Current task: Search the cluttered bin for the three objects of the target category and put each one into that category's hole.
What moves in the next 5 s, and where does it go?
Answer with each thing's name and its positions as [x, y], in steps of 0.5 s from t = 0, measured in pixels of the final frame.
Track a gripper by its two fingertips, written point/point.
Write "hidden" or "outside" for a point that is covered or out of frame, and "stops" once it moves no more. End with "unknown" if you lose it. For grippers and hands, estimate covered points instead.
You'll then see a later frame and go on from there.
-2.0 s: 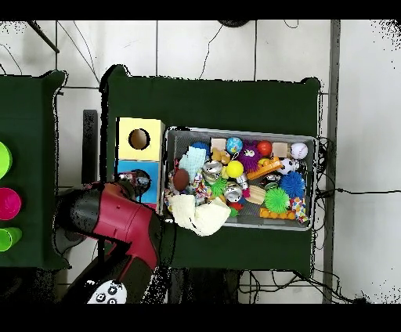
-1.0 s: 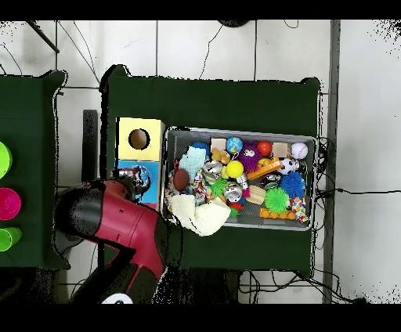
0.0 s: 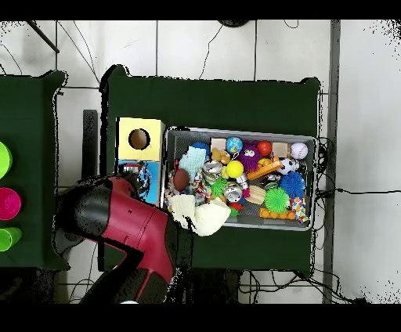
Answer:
gripper: [149, 168]/[150, 181] [149, 175]/[149, 175] [148, 176]/[148, 176] [151, 178]/[151, 178] [154, 181]/[154, 181] [151, 183]/[151, 183] [151, 182]/[151, 182] [150, 181]/[150, 181] [146, 179]/[146, 179] stops

